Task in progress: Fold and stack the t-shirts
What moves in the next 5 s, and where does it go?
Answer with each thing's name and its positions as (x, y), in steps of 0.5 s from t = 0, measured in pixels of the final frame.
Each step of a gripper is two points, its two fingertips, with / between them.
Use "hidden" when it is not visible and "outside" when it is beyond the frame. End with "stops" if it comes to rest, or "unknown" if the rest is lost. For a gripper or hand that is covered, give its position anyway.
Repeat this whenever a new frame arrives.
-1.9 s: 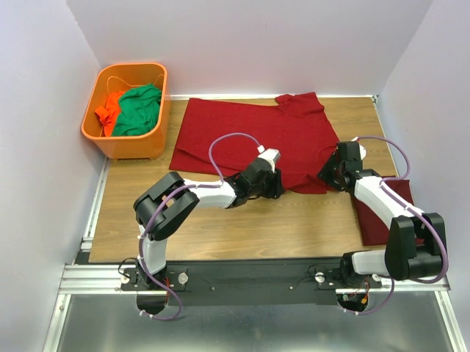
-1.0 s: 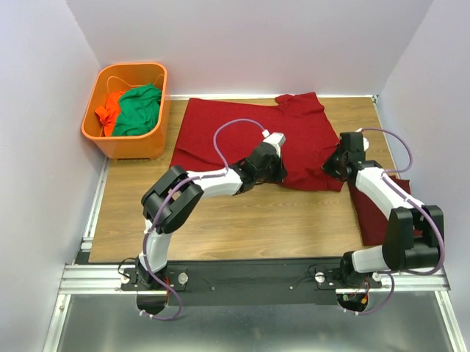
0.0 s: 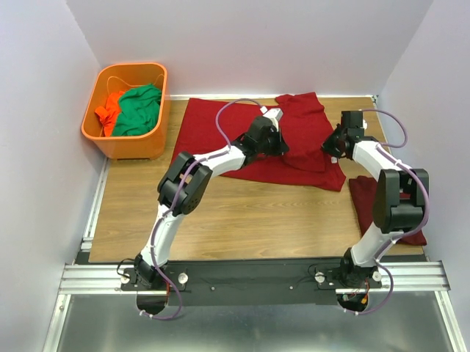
red t-shirt: (259, 141) (259, 141) (259, 141) (259, 141) (258, 145) (257, 155) (257, 159) stops
robot's left gripper: (288, 148)/(288, 148) (281, 145)/(286, 145) (223, 141)/(228, 139) (200, 156)/(205, 154) (194, 166)/(198, 163) (187, 187)/(191, 183) (184, 173)/(189, 170) (190, 161)/(195, 159) (193, 161)/(198, 159) stops
robot's right gripper: (322, 148)/(322, 148) (323, 145)/(331, 153) (317, 156)/(328, 168) (316, 166)/(328, 180) (322, 163)/(333, 181) (321, 174)/(333, 192) (324, 176)/(337, 192) (325, 186)/(329, 190) (324, 186)/(325, 187) (324, 174)/(324, 174) (324, 153)/(324, 153)

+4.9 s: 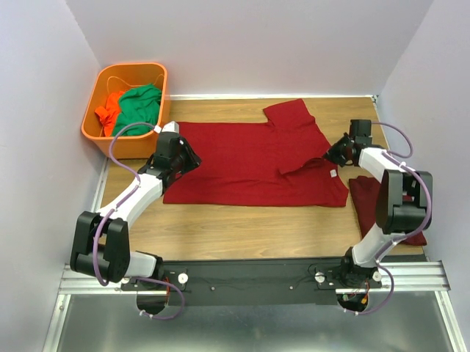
robot's left gripper: (196, 161)/(200, 159) (197, 161)/(200, 159) (196, 163)/(200, 161) (195, 163)/(199, 161) (193, 163)/(197, 161) (185, 172)/(189, 170) (177, 181)/(180, 178) (176, 183)/(179, 181) (171, 191)/(174, 189) (166, 185)/(170, 182) (187, 182)/(190, 179)
robot's right gripper: (324, 156)/(324, 156) (321, 150)/(324, 153) (295, 153)/(307, 161) (282, 168)/(296, 177) (278, 154)/(291, 163) (271, 144)/(282, 153) (269, 142)/(280, 151) (267, 148)/(279, 157) (264, 139)/(275, 149) (279, 151)/(293, 159) (300, 176)/(314, 185)

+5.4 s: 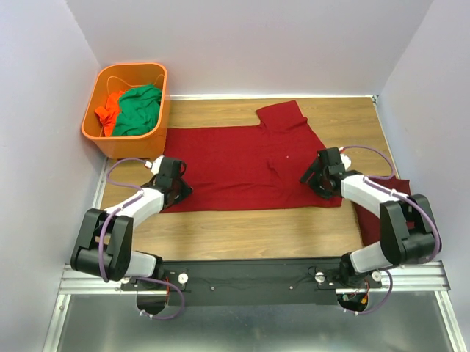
red t-shirt: (253, 163) (254, 171) (256, 180) stops
robot's left gripper: (187, 194)/(190, 191) (184, 205)/(187, 203) (186, 154)/(189, 152) (182, 110)/(185, 108) (182, 126)/(185, 125) (181, 131)/(185, 130) (183, 131)/(184, 131) (185, 131)/(185, 131) (184, 125)/(186, 124) (184, 125)/(185, 124) (181, 127)/(185, 125)
robot's right gripper: (303, 182)/(317, 193) (305, 200)/(318, 213) (305, 169)/(319, 181) (294, 134)/(309, 143) (293, 137)/(308, 145) (291, 139)/(306, 146) (290, 140)/(305, 148) (297, 134)/(311, 142) (300, 122)/(315, 129) (308, 124)/(317, 128) (309, 127)/(312, 128)

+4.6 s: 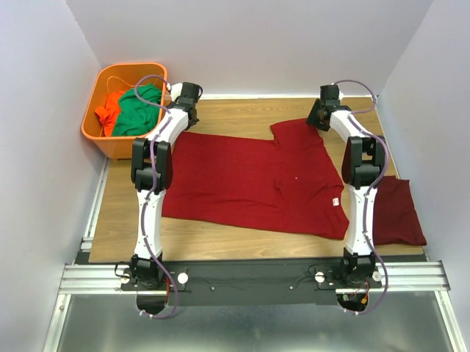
robot's left gripper: (183, 125)/(185, 125) (181, 127)/(185, 126) (179, 130)/(183, 128) (180, 133)/(183, 131) (183, 132)/(183, 132) (183, 126)/(183, 126) (183, 130)/(186, 129) (184, 133)/(185, 132) (184, 133)/(188, 131) (186, 133)/(186, 133) (185, 134)/(185, 134)
robot's right gripper: (308, 124)/(317, 128) (310, 128)/(310, 128) (311, 130)/(311, 130) (312, 132)/(312, 132) (314, 123)/(314, 123) (315, 122)/(315, 122) (315, 123)/(315, 123) (314, 124)/(314, 124) (313, 124)/(313, 124) (311, 125)/(311, 125) (318, 120)/(318, 120)

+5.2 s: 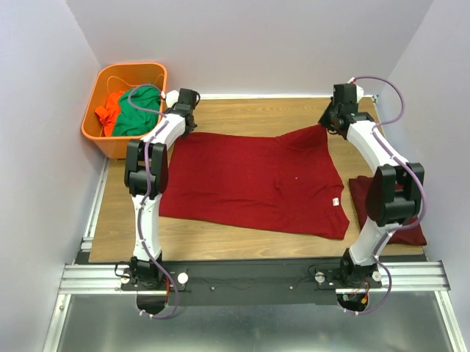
red t-shirt: (256, 182) (254, 185) (253, 190) (253, 195) stops
robot's left gripper: (184, 132)/(184, 132) (181, 133)/(181, 133) (179, 141)/(179, 141) (177, 147)/(177, 147) (175, 156)/(175, 156) (173, 161)/(173, 161) (172, 163)/(172, 163) (169, 166)/(172, 163) (216, 159)/(217, 158) (269, 170)/(271, 170) (277, 180)/(279, 181)
robot's right gripper: (323, 122)/(323, 122) (329, 137)/(329, 137) (332, 157)/(332, 157) (331, 175)/(331, 175) (330, 181)/(330, 181) (330, 187)/(330, 187) (330, 189)/(331, 190) (322, 191)/(331, 198) (306, 184)/(315, 189) (304, 174)/(313, 179) (292, 168)/(302, 173)

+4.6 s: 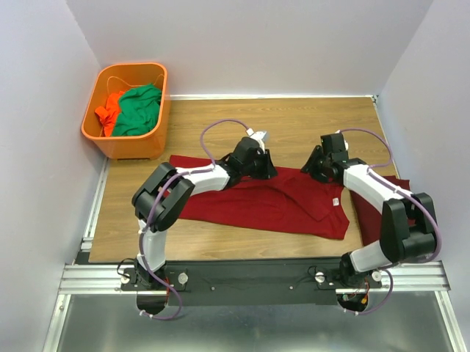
robot's left gripper: (274, 172)/(276, 173) (276, 183)/(278, 183) (273, 188)/(274, 188) (273, 188)/(274, 188) (267, 174)/(268, 174) (266, 178)/(268, 178) (267, 179)/(268, 179) (257, 193)/(261, 194) (266, 203)/(271, 205) (269, 207)/(274, 209) (270, 209)/(270, 209)
robot's right gripper: (302, 170)/(311, 175) (290, 169)/(299, 173) (290, 176)/(293, 177) (290, 178)/(290, 178) (281, 187)/(281, 187) (273, 195)/(273, 195) (270, 200)/(270, 200) (280, 186)/(287, 189) (293, 192)/(301, 196) stops

